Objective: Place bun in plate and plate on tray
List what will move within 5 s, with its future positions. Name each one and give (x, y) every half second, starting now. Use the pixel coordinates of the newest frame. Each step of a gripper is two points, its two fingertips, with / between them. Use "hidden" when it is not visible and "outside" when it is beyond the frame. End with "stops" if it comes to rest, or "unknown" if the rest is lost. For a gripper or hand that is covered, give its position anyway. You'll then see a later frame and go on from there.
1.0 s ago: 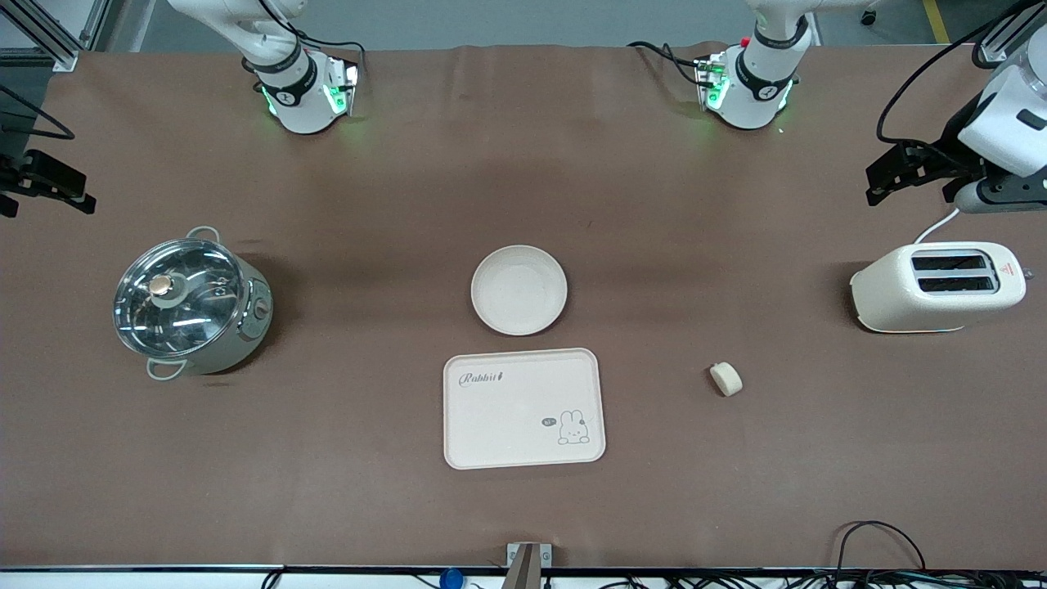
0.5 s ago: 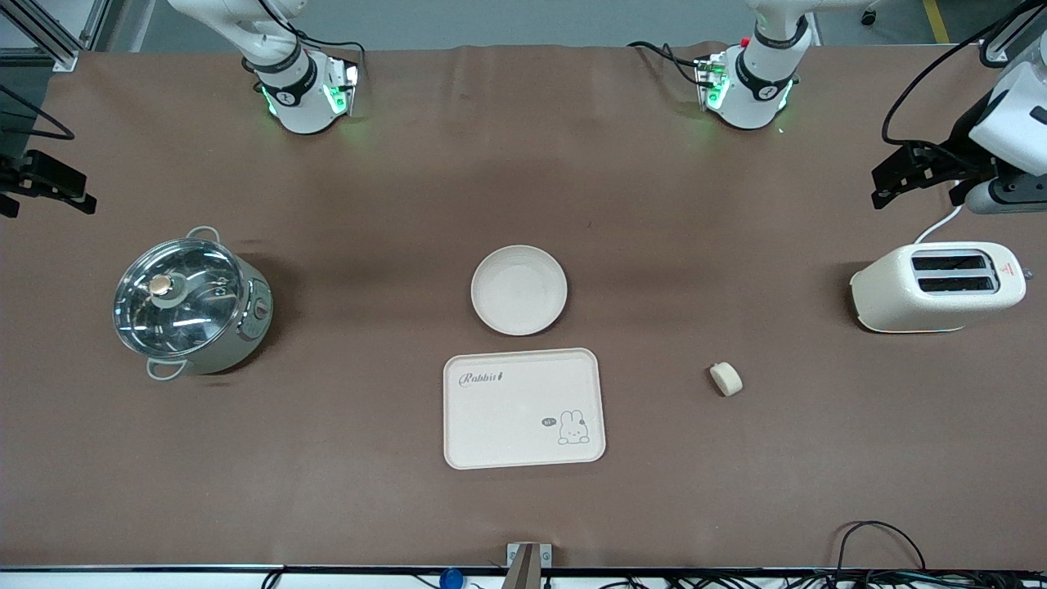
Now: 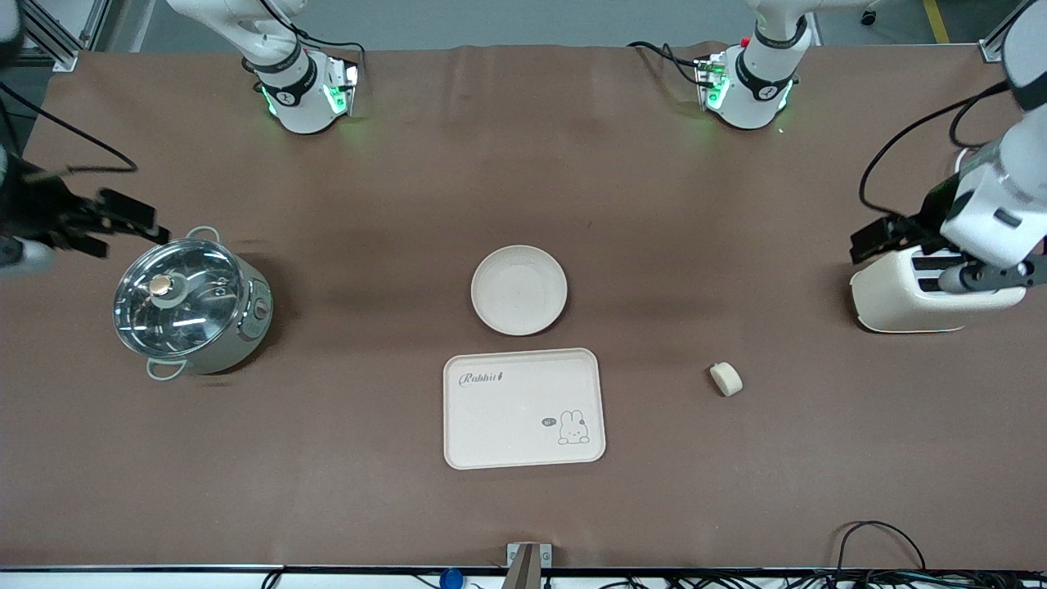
small white bun: (725, 380) (725, 380) (725, 380) (714, 377) (686, 371) (648, 359) (553, 314) (531, 305) stops
robot's left gripper: (857, 255)/(922, 247) (797, 333)/(845, 314) (737, 378)/(772, 356) (709, 392)/(740, 370) (715, 388)/(729, 377) (636, 367)/(645, 359) (539, 318)/(549, 309) (520, 310)/(541, 291) (536, 331)/(568, 299) (666, 351)/(710, 319) (774, 342)/(828, 318)
robot's right gripper: (106, 250)/(164, 238) (242, 327)/(287, 318) (345, 320)/(387, 312) (374, 306)/(413, 299) (421, 295)/(458, 290) (447, 286)/(482, 283) (452, 288)/(480, 286) (460, 289)/(477, 287) (471, 289)/(482, 288) stops

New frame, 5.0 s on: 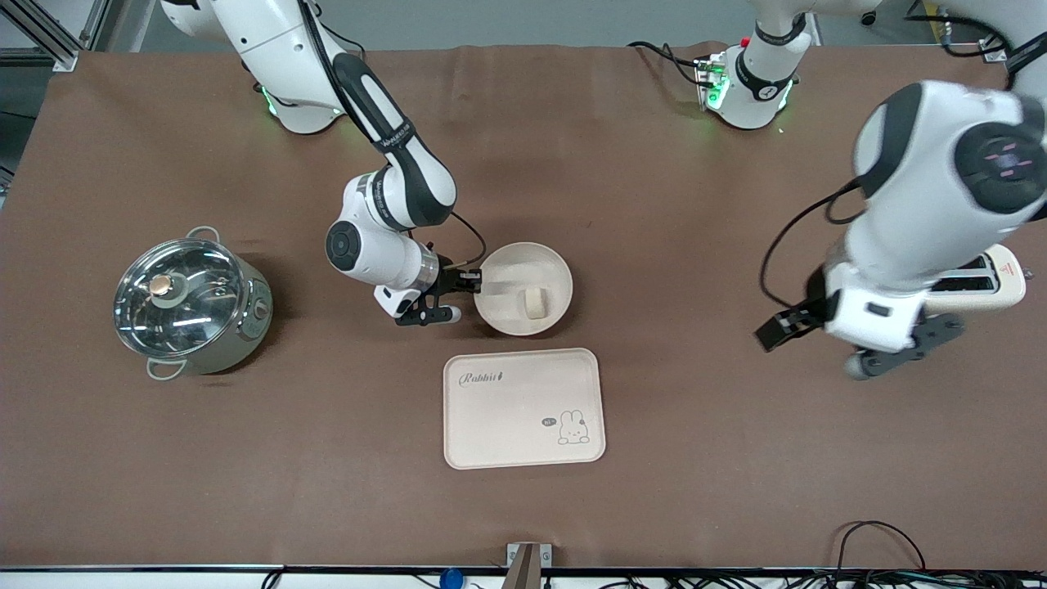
small white bun: (533, 303) (552, 334) (533, 380) (513, 425) (512, 429) (515, 420) stops
round cream plate: (523, 288) (541, 319) (525, 364) (509, 409) (507, 412) (509, 402) stops
robot's left gripper: (770, 344)/(823, 319) (873, 271)/(942, 260) (886, 207)/(957, 200) (881, 198)/(952, 194) stops
robot's right gripper: (476, 289)/(478, 289) (492, 319)/(494, 319) (473, 375)/(475, 375) (454, 407)/(456, 407) (470, 402)/(472, 402) (460, 391)/(462, 391) (459, 395)/(464, 396) (436, 403)/(469, 408) (285, 390)/(331, 387) (124, 297)/(188, 287) (44, 204)/(112, 199)

